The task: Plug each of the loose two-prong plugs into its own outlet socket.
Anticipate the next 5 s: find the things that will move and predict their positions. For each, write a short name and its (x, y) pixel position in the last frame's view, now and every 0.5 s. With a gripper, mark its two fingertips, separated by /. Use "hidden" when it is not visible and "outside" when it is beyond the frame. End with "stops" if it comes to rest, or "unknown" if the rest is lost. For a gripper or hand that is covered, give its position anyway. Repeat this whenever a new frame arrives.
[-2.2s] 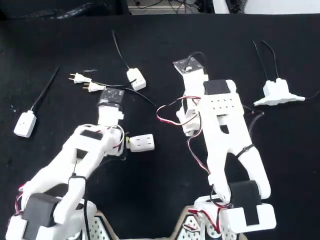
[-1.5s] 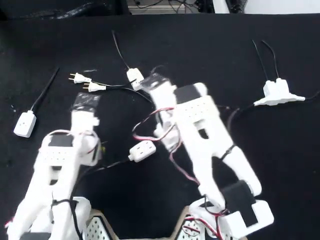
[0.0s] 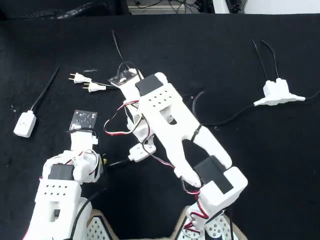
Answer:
white outlet socket with black cord: (142, 151) (142, 151) (142, 151) (141, 151) (141, 151) (141, 150) (139, 150) (137, 149) (134, 150) stops
right gripper: (146, 143)/(153, 139) (148, 145)/(155, 142) (150, 148)/(157, 144) (150, 147)/(157, 144) (149, 144)/(155, 141) (147, 143)/(154, 139) (145, 143)/(152, 139) (142, 142)/(149, 139) (137, 142)/(144, 139) (135, 143)/(141, 139) (134, 143)/(141, 139)

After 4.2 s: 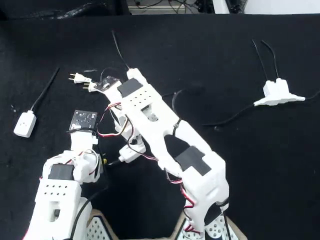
white outlet socket with black cord: (132, 151) (132, 151) (131, 152) (131, 155) (129, 156) (129, 156) (129, 156) (130, 156) (130, 155) (133, 156) (138, 155)
left gripper: (97, 163)/(103, 163) (97, 163)/(103, 163) (97, 163)/(103, 163) (97, 163)/(103, 163) (97, 163)/(103, 163) (97, 162)/(104, 162) (101, 161)/(108, 162) (105, 160)/(113, 161) (109, 157)/(117, 158) (114, 156)/(122, 158) (111, 151)/(119, 152)
right gripper: (135, 143)/(142, 140) (134, 143)/(141, 139) (135, 145)/(142, 141) (138, 149)/(145, 145) (135, 150)/(141, 146) (136, 151)/(143, 147) (138, 150)/(144, 146) (139, 150)/(146, 146) (141, 149)/(147, 145) (142, 149)/(149, 145) (142, 146)/(149, 142)

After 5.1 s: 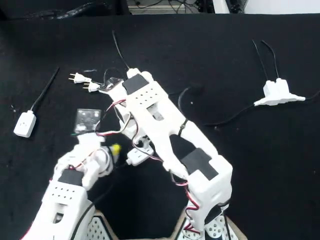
white outlet socket with black cord: (139, 155) (139, 155) (140, 155) (140, 155) (137, 156) (135, 155) (133, 153) (132, 151) stops
left gripper: (110, 150)/(118, 151) (103, 156)/(111, 156) stops
right gripper: (142, 146)/(149, 142) (149, 142)/(156, 137) (146, 144)/(154, 140) (145, 144)/(152, 140) (141, 147)/(148, 142) (137, 143)/(145, 138) (132, 138)/(143, 132) (128, 133)/(140, 126) (131, 139)/(144, 131) (137, 148)/(149, 138) (133, 143)/(147, 134)

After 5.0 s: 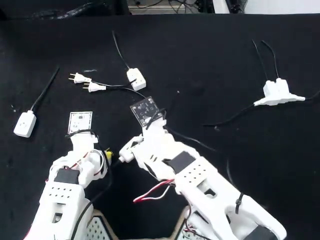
white outlet socket with black cord: (131, 149) (129, 151) (130, 151) (140, 148) (155, 144) (158, 146) (159, 147) hidden (159, 148) stops
left gripper: (103, 156)/(111, 156) (103, 156)/(111, 156) (103, 156)/(111, 156) (103, 156)/(111, 156) (103, 156)/(111, 156) (103, 156)/(111, 156) (103, 156)/(111, 156) (100, 155)/(108, 155) (93, 154)/(101, 152) stops
right gripper: (133, 143)/(147, 134) (132, 142)/(146, 134) (132, 143)/(140, 136) (142, 140)/(150, 135) (159, 138)/(167, 133) (162, 144)/(168, 138) (163, 154)/(167, 144) (157, 162)/(157, 147) (159, 158)/(156, 141) (163, 155)/(157, 141) (165, 156)/(161, 141)

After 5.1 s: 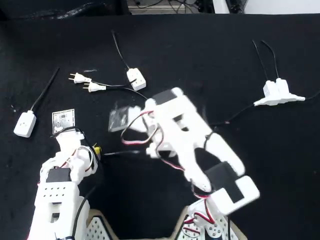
white outlet socket with black cord: (161, 149) (208, 111) (247, 92) (251, 82) (253, 86) (255, 89) hidden hidden hidden hidden (255, 90)
right gripper: (165, 157)/(162, 142) (205, 118)/(214, 107) (241, 96)/(255, 92) (244, 85)/(259, 84) (246, 89)/(261, 88) (247, 86)/(265, 86) (239, 76)/(260, 75) (225, 63)/(247, 62) (203, 66)/(223, 63) (167, 92)/(184, 87) (146, 113)/(160, 106)

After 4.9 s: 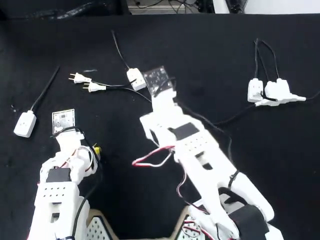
left gripper: (92, 154)/(100, 152) (83, 152)/(91, 149) (62, 140)/(69, 136) (41, 134)/(48, 130) (19, 131)/(27, 127) (12, 122)/(23, 119) (18, 120)/(39, 121) (16, 118)/(38, 120) (16, 118)/(36, 124) (16, 118)/(34, 125) (15, 118)/(33, 125)
right gripper: (146, 112)/(161, 106) (146, 115)/(160, 109) (146, 118)/(158, 112) (142, 119)/(154, 115) stops

